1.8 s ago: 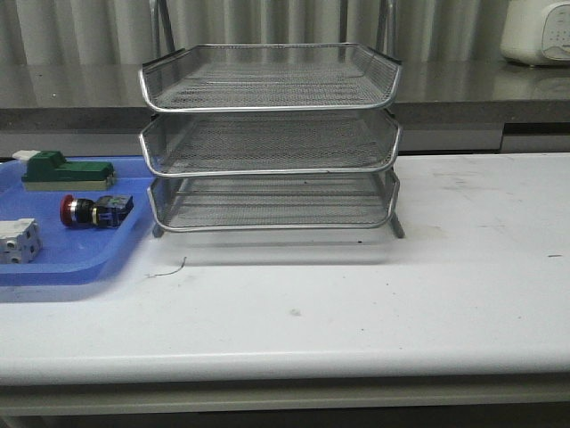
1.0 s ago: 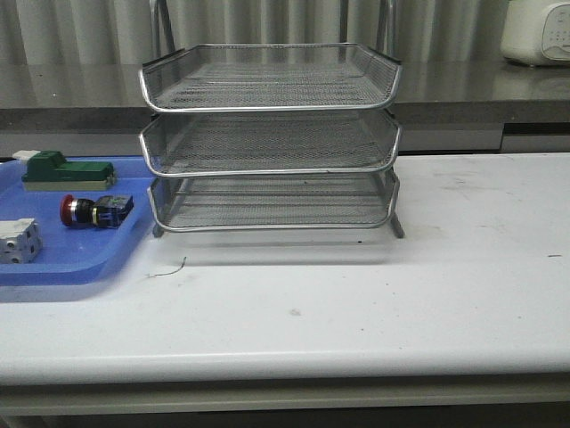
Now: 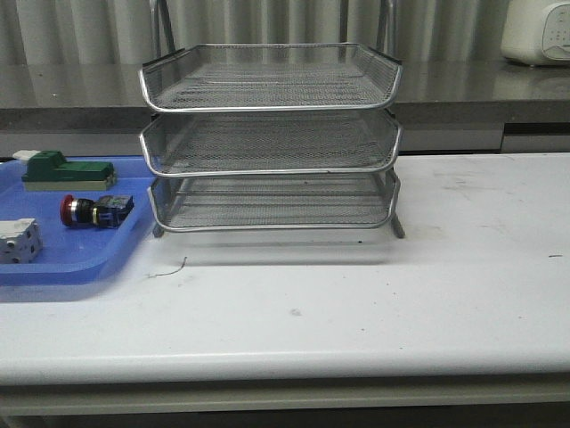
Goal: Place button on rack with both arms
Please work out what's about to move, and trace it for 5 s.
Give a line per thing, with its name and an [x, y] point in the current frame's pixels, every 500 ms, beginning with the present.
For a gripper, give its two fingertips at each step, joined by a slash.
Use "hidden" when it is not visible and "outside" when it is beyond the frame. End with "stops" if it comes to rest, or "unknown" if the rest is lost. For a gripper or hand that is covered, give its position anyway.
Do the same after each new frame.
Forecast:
silver wire mesh tray: [270, 142] [270, 142] [270, 142] [270, 142] [270, 142] [270, 142] [270, 142] [270, 142] [270, 142] [269, 146] [267, 158]
robot's right gripper: outside outside outside outside outside [445, 137]/[507, 176] [386, 140]/[428, 176] [373, 144]/[401, 172] [365, 148]/[389, 173] [373, 154]/[381, 162] [385, 167]/[393, 175]

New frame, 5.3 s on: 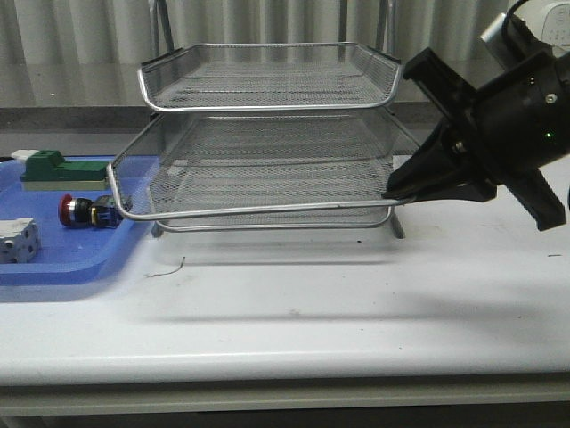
silver wire mesh tray: [266, 164] [268, 189] [268, 196] stops
robot's left gripper: outside outside outside outside outside outside outside outside outside outside [12, 145]/[45, 168]
robot's right gripper: [395, 189]/[403, 198] [421, 242]/[430, 252] [412, 208]/[453, 252] [479, 43]/[485, 47] outside outside stops

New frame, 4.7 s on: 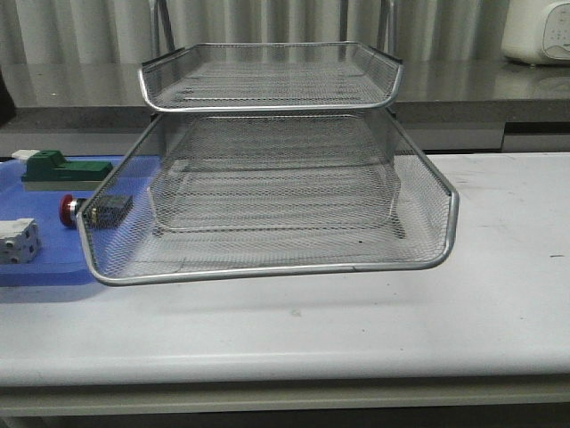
red push button switch: [96, 210] [96, 210] [96, 210] [96, 210] [95, 210] [81, 194] [46, 153] hidden [162, 1] [225, 90] [267, 164]
robot's left gripper: outside [34, 165]/[63, 187] [65, 206]/[90, 228] [79, 212]/[102, 233] [89, 216]/[104, 229] [90, 218]/[101, 228] [44, 168]/[58, 173] outside/[11, 64] outside [250, 95]/[267, 102] [276, 176]/[293, 187]

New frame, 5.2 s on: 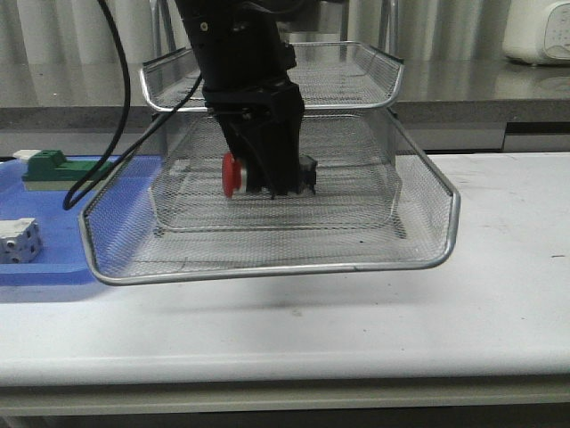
robot's left gripper: [273, 175]/[292, 188] [266, 147]/[290, 161] [260, 59]/[264, 60] [19, 12]/[19, 12] outside outside stops
robot's right gripper: outside outside outside outside outside outside outside outside [231, 213]/[231, 213] [236, 351]/[236, 351] [257, 303]/[257, 303]

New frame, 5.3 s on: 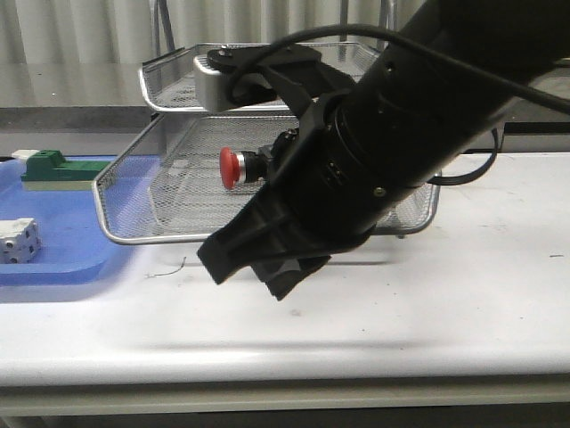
red push button switch: [264, 164] [266, 142] [268, 133] stops
silver wire mesh tray: [266, 177] [269, 154] [270, 143] stops
robot's right gripper: [261, 266]/[261, 266] [253, 220]/[253, 219] [269, 197]/[269, 197] [433, 48]/[433, 48] outside outside stops

